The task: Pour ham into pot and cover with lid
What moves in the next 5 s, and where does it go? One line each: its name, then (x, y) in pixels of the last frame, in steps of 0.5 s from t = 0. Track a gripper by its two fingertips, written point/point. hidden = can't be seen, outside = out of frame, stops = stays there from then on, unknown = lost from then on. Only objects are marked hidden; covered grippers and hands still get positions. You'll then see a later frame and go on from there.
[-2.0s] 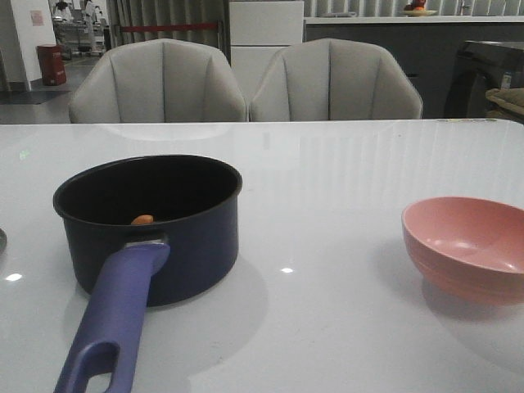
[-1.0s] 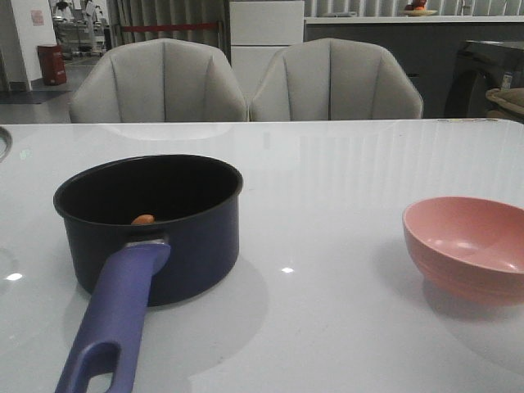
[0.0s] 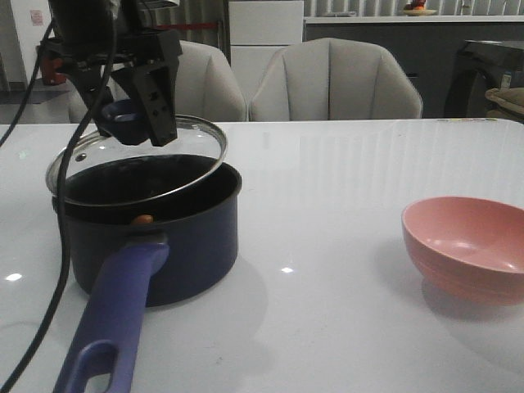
glass lid with blue knob: (137, 158) (151, 166) (142, 168) (140, 170) (143, 174) (144, 178) (145, 180) stops
black robot gripper: (105, 133)/(164, 142) (119, 142)/(179, 147) (109, 142)/(171, 148) (108, 143)/(170, 150) (112, 147)/(174, 154) (105, 130)/(166, 136) (88, 83)/(147, 87) (70, 36)/(127, 39) outside outside outside

